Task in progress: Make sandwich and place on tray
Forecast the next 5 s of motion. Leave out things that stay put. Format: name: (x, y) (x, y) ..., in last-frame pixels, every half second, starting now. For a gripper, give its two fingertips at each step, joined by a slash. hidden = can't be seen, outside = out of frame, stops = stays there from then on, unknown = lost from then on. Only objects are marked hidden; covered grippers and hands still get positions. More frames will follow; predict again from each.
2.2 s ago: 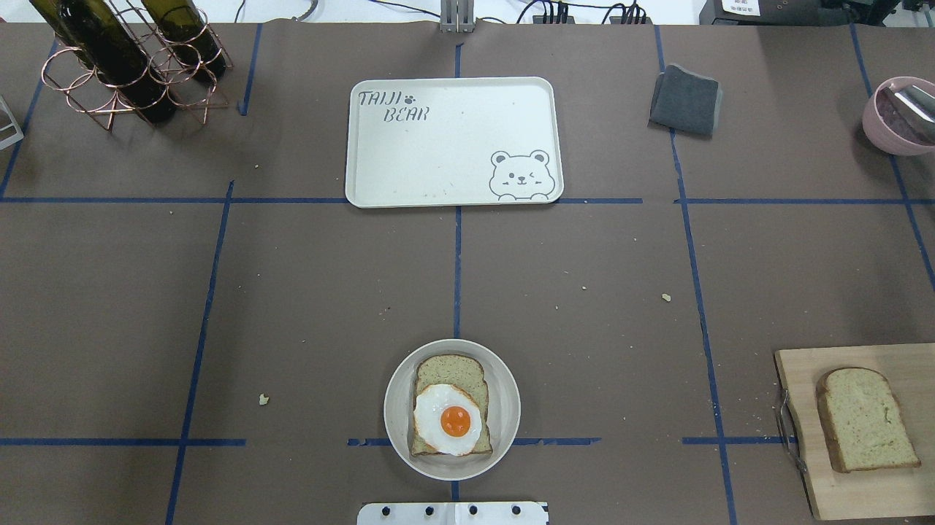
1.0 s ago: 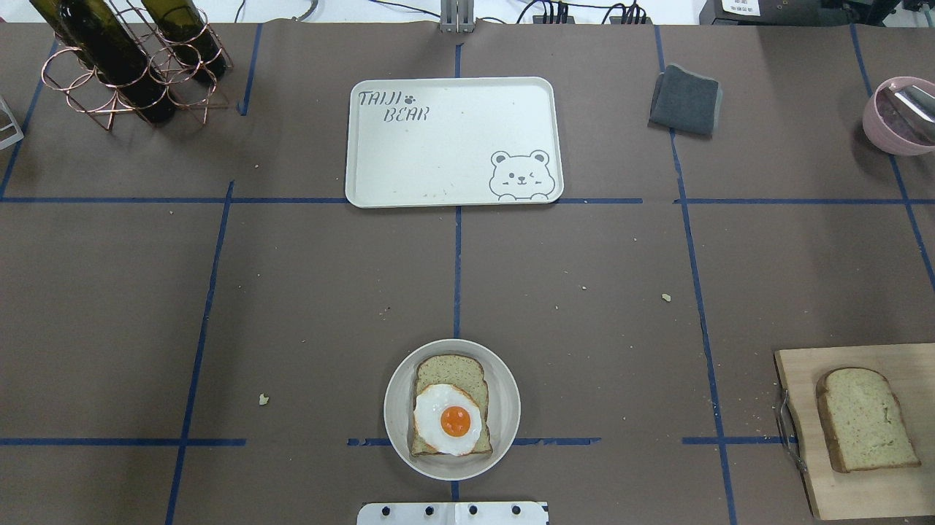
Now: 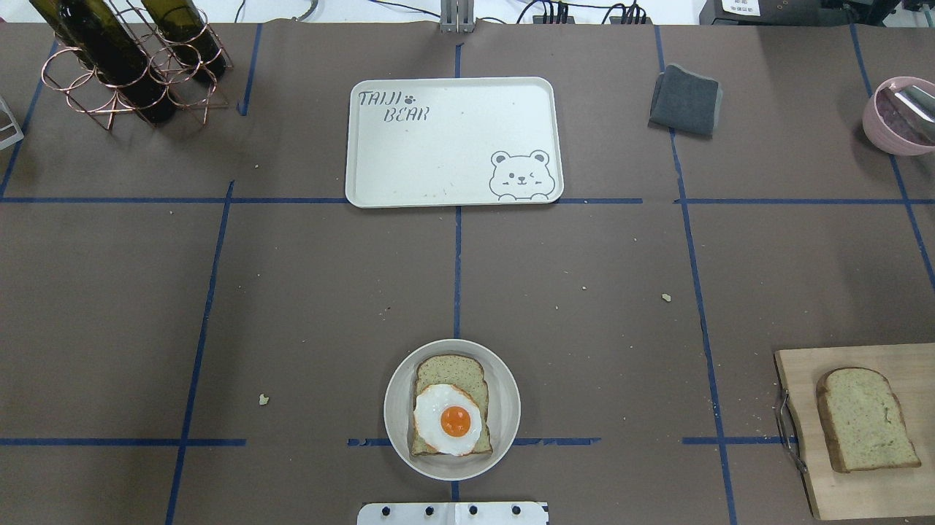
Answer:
plain bread slice: (868, 419) (868, 419) (868, 419) (867, 419) (864, 420) (830, 415) (737, 400) (634, 382) (544, 370) (497, 382) (451, 394)
robot's right gripper: outside (892, 395)/(926, 397) (863, 413)/(894, 413) (861, 416)/(890, 416) (871, 415)/(875, 415) (853, 410)/(856, 410) (780, 389)/(782, 389) (642, 356)/(645, 356) (502, 378)/(505, 379) (461, 384)/(464, 385) (471, 385)/(474, 385)

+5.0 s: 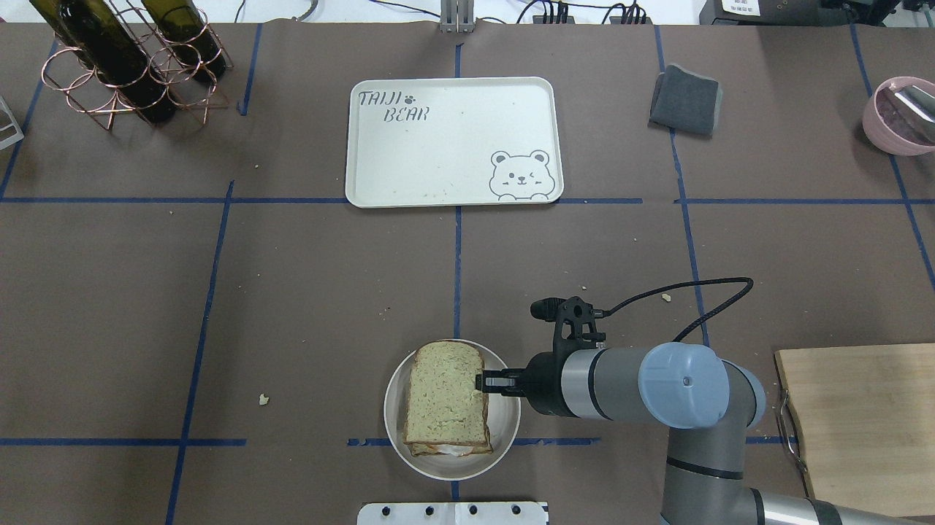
robot's left gripper: outside outside outside outside outside/(0, 171) (169, 236)/(204, 265) (253, 327)/(298, 337) (340, 383)/(371, 383) (365, 399)/(393, 398) (382, 404)/(394, 404) (389, 404)/(396, 404)
robot's right gripper: (472, 386)/(476, 386) (471, 381)/(493, 382) (485, 341)/(543, 349) (593, 278)/(652, 278) (765, 254)/(822, 240) (928, 288)/outside outside outside stops

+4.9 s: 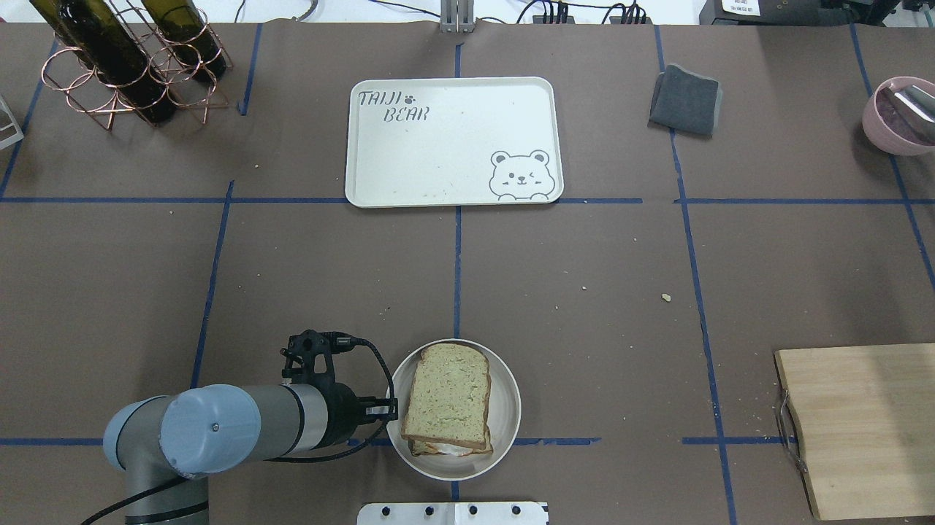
plain bread slice: (449, 397) (451, 390) (445, 326) (443, 174) (448, 123) stops
round white plate: (453, 408) (458, 405) (453, 342) (447, 194) (449, 142) stops
bread slice with egg topping: (451, 407) (457, 404) (452, 342) (445, 194) (447, 141) stops
fried egg: (447, 419) (452, 416) (449, 352) (443, 202) (446, 147) stops
robot's left gripper: (387, 404)/(397, 404) (395, 403)/(397, 403) (385, 306)/(387, 306) (385, 162)/(387, 162) (398, 123)/(400, 123) (394, 122)/(407, 123) (345, 102)/(392, 109) (224, 83)/(277, 107) outside/(29, 145) outside outside

